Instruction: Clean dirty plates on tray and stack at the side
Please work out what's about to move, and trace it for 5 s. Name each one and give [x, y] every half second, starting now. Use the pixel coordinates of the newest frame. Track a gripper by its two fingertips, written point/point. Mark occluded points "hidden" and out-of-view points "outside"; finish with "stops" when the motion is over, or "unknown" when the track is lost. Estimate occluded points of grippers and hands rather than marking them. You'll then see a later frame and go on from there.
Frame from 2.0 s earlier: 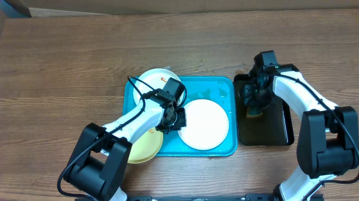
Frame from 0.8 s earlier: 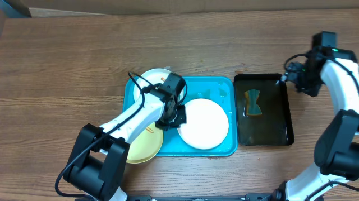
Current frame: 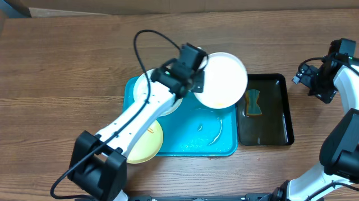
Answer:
pale pink plate: [220, 80] [254, 80] [279, 82] [268, 90] [257, 98] [162, 51] [80, 64] [92, 79] stops
robot's left gripper: [193, 78]/[193, 78] [225, 71]/[225, 71] [254, 72]/[254, 72] [257, 72]/[257, 72] [234, 84]/[234, 84] [138, 60]/[138, 60] [63, 81]/[63, 81] [73, 95]/[79, 87] [92, 88]/[101, 79] [124, 92]/[137, 88] [124, 89]/[140, 85]
robot's right gripper: [300, 83]/[322, 96] [314, 85]/[337, 101] stops

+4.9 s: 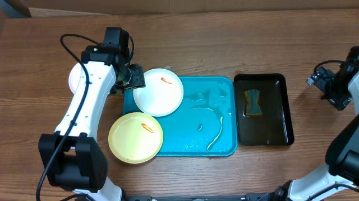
white plate: [158, 92] [158, 92] [158, 92] [158, 92] [158, 92] [159, 92] [173, 99] [201, 108] stops
robot's left gripper: [123, 88]/[141, 84] [129, 97]/[140, 95] [131, 102]/[141, 100] [134, 101]/[142, 99] [134, 100]/[142, 99] [136, 102]/[141, 101] [149, 103]/[149, 103] [174, 112]/[178, 112] [170, 110]/[178, 110] [171, 105]/[178, 105] [173, 107]/[177, 107]
robot's right gripper: [315, 85]/[338, 102] [315, 85]/[338, 102] [315, 85]/[338, 102] [315, 85]/[338, 102] [315, 85]/[338, 102] [315, 85]/[338, 102] [315, 85]/[338, 102] [315, 85]/[338, 102] [315, 85]/[338, 102] [315, 85]/[338, 102] [295, 77]/[311, 94]

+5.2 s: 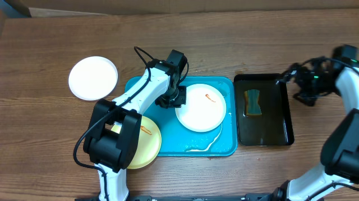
robot's right gripper: [278, 81]/[296, 96] [247, 98]/[271, 104] [248, 111]/[267, 114] [257, 116]/[259, 117] [251, 102]/[266, 104] [253, 108]/[264, 109] [252, 96]/[263, 98] [252, 102]/[264, 104] [255, 105]/[263, 106] [254, 107]/[265, 109] [261, 108]/[261, 108]

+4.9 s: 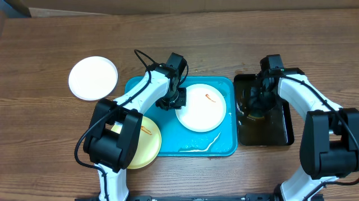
green and yellow sponge: [256, 106] [261, 111] [264, 99] [261, 99] [242, 97] [223, 94] [213, 96] [214, 104] [212, 104] [205, 110] [204, 107]
robot's right gripper: [261, 108]/[261, 108] [267, 111]/[267, 111] [269, 100]/[269, 100] [268, 99]/[268, 99] [267, 98]/[267, 98] [233, 89]/[233, 89] [218, 94]/[218, 94] [220, 102]/[220, 102] [218, 105]/[218, 105] [211, 116]/[211, 116] [201, 107]/[201, 107]

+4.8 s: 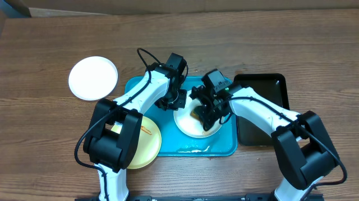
green and yellow sponge: [201, 114] [208, 97] [214, 98] [259, 97] [261, 104] [259, 104] [257, 104] [258, 103] [260, 103] [260, 103] [264, 102]
robot's right gripper: [205, 119]/[205, 119] [211, 98]/[211, 98] [220, 98]/[220, 98] [262, 98]/[262, 98] [258, 99]/[271, 99] [258, 103]/[266, 103] [254, 110]/[270, 111] [259, 101]/[274, 103] [266, 99]/[276, 100] [257, 96]/[270, 99] [259, 107]/[259, 107]

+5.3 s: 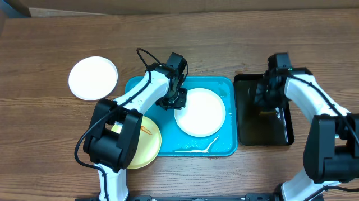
white plate: [200, 113] [202, 112] [204, 112] [193, 98] [217, 82] [241, 84] [259, 88] [251, 88] [185, 68] [110, 62] [88, 70]
robot's left gripper: [174, 107]/[179, 107] [174, 108]/[179, 108] [180, 110]/[181, 110] [170, 95]/[170, 95] [190, 72]/[190, 72] [231, 79]/[231, 79] [251, 79]/[251, 79] [238, 81]/[238, 82] [163, 59]/[163, 59] [75, 73]/[76, 73] [66, 90]/[66, 90]
robot's right gripper: [264, 104]/[265, 104] [285, 74]/[294, 77] [306, 73]/[330, 88] stops

